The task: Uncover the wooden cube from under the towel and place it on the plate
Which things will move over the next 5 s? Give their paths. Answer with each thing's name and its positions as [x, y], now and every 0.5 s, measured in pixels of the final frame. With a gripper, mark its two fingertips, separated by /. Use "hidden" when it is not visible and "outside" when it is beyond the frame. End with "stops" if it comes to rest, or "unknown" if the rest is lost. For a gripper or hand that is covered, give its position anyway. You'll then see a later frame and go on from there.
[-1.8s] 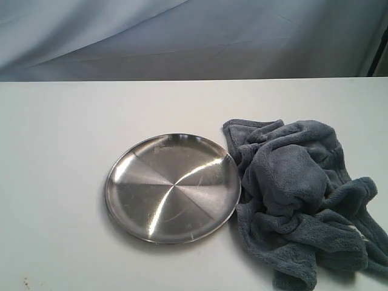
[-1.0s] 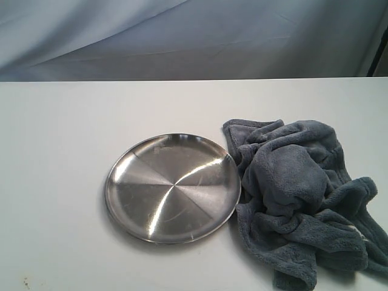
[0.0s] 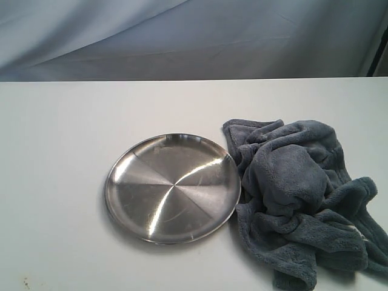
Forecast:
robot's left gripper: outside outside [99, 165]/[99, 165] [187, 220]/[187, 220] [248, 219]/[249, 219] [278, 209]/[311, 224] [342, 232]/[343, 232] [318, 139]/[318, 139] [230, 163]/[230, 163] [279, 280]/[280, 280] [323, 217]/[323, 217]

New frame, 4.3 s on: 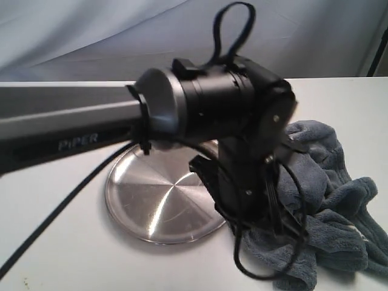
grey towel: [303, 200] [303, 200] [303, 200] [303, 200] [303, 200] [303, 200] [303, 200] [304, 201] [305, 200] [307, 199] [315, 189]
robot's left gripper: [246, 237]/[247, 237] [304, 264]/[304, 264] [282, 168]/[282, 168] [242, 211]/[242, 211] [259, 216]/[262, 217] [252, 209]/[279, 222] [243, 215]/[278, 234] [248, 221]/[279, 239] [263, 234]/[267, 236] [275, 209]/[280, 212] [307, 152]/[313, 153]

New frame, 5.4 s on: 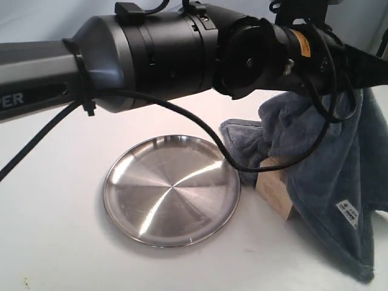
grey towel: [327, 164] [336, 170] [335, 173] [333, 172] [331, 170] [330, 170] [330, 169] [331, 165] [332, 160] [331, 162] [330, 164]
robot's left gripper: [350, 76]/[356, 76] outside outside outside [345, 126]/outside [310, 120]/[368, 148] [273, 128]/[325, 146] [299, 129]/[316, 134] [326, 102]/[332, 103] [290, 118]/[335, 135] [289, 92]/[342, 112]

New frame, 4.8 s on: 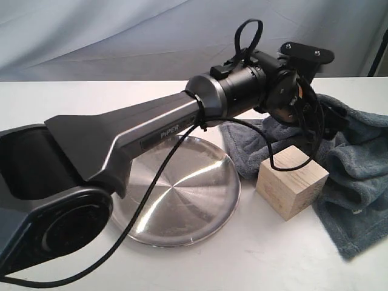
wooden cube: [292, 182] [292, 182] [292, 182] [292, 182] [292, 182] [292, 182] [292, 182] [292, 182] [292, 182] [296, 175] [300, 163]
robot's left gripper: [286, 110]/[337, 128] [277, 94]/[324, 125] [259, 121]/[298, 159] [280, 148]/[320, 192] [280, 155]/[324, 198] [272, 162]/[315, 202] [270, 176]/[312, 217] [270, 176]/[313, 216] [272, 179]/[308, 211] [273, 174]/[309, 207] [277, 162]/[316, 195]

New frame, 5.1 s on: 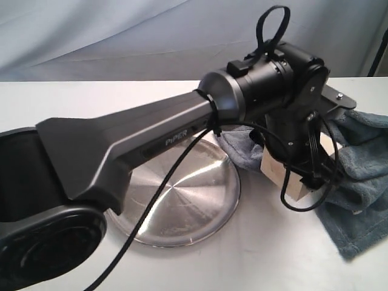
wooden cube: [300, 161] [303, 144] [253, 125] [211, 129] [189, 161] [184, 175] [183, 178] stops
robot's left gripper: [278, 156]/[318, 189] [279, 137]/[323, 169] [236, 123]/[277, 144] [185, 120]/[221, 142] [170, 161]/[206, 182] [170, 175]/[206, 194] [165, 173]/[209, 197] [165, 142]/[211, 167] [174, 137]/[181, 141] [101, 152]/[101, 152] [31, 144]/[32, 144]

